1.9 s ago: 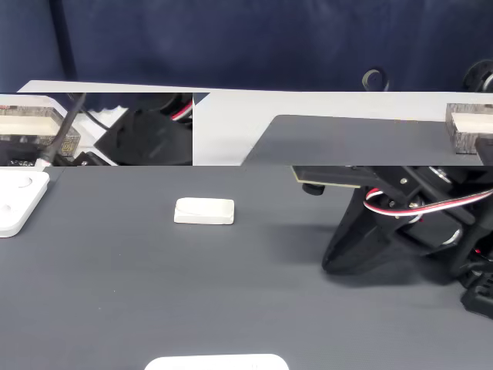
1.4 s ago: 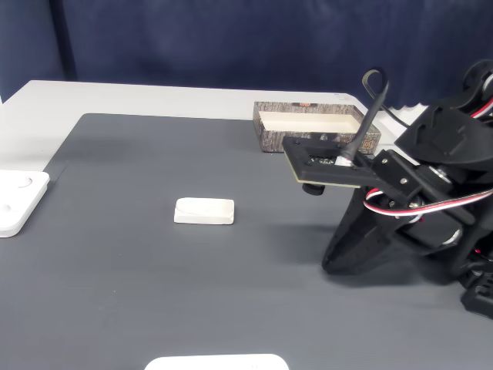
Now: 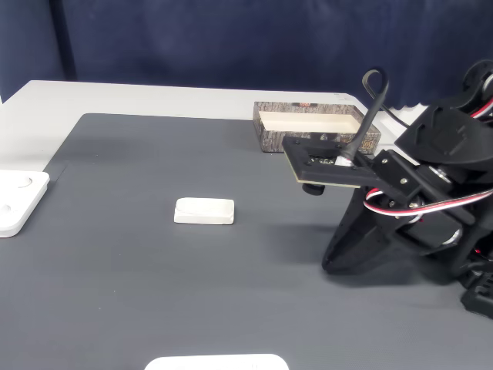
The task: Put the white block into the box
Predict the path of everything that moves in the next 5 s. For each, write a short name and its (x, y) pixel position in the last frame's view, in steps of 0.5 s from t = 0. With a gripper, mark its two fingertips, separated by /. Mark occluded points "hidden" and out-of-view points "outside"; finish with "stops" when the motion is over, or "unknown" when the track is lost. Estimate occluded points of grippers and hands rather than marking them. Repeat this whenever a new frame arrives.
gripper: (355, 283)/(355, 283) (355, 283)/(355, 283) (355, 283)/(355, 283) (364, 249)/(364, 249) (323, 197)/(323, 197) (282, 184)/(282, 184) (257, 193)/(257, 193) (238, 194)/(238, 194) (229, 188)/(229, 188) (232, 205)/(232, 205) (222, 205)/(222, 205)

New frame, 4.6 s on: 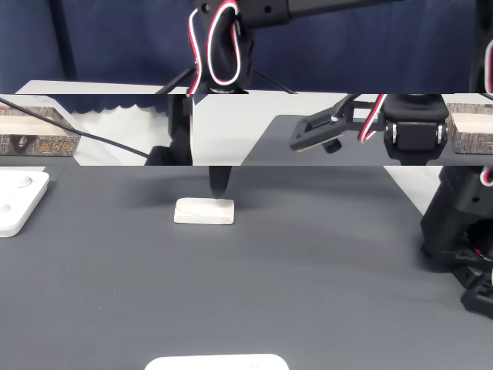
gripper: (234, 210)/(234, 210) (221, 205)/(221, 205) (220, 197)/(206, 187) (223, 196)/(200, 176) (227, 203)/(200, 182) (217, 202)/(189, 178) (215, 206)/(188, 182) (210, 211)/(184, 187) (210, 212)/(184, 187) (211, 216)/(186, 192) (214, 218)/(189, 195)

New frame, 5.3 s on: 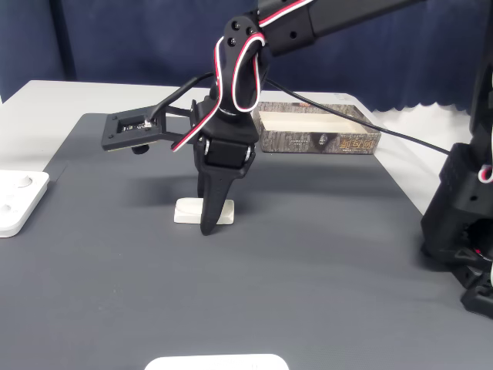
white block: (204, 211) (204, 211) (209, 209) (221, 205) (231, 172) (240, 134) (265, 98) (301, 97) (312, 106) (311, 113) (309, 121)
gripper: (215, 220)/(190, 197) (214, 222)/(195, 205) (223, 224)/(210, 213) (228, 221)/(216, 212) (238, 182)/(227, 172) (240, 147)/(231, 135) (266, 103)/(266, 94) (296, 100)/(303, 95) (302, 113)/(309, 110) (305, 116)/(315, 114) (297, 124)/(306, 122)

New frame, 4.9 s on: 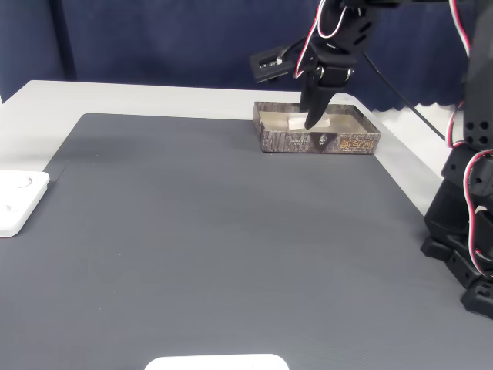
white block: (309, 121) (306, 123) (304, 127) (303, 131) (303, 131) (303, 131) (303, 131) (303, 131) hidden hidden hidden
gripper: (298, 123)/(307, 121) (295, 126)/(304, 123) (294, 130)/(305, 127) (294, 130)/(310, 125) (289, 100)/(307, 95) (286, 88)/(302, 79) (283, 98)/(291, 86) (276, 138)/(276, 138) (299, 202)/(299, 202) (325, 241)/(324, 241) (335, 260)/(334, 260)

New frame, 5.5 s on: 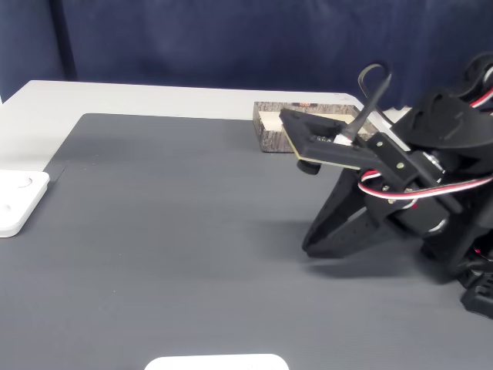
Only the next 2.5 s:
gripper: (335, 269)/(335, 269) (336, 276)/(336, 276) (353, 286)/(353, 286) stops

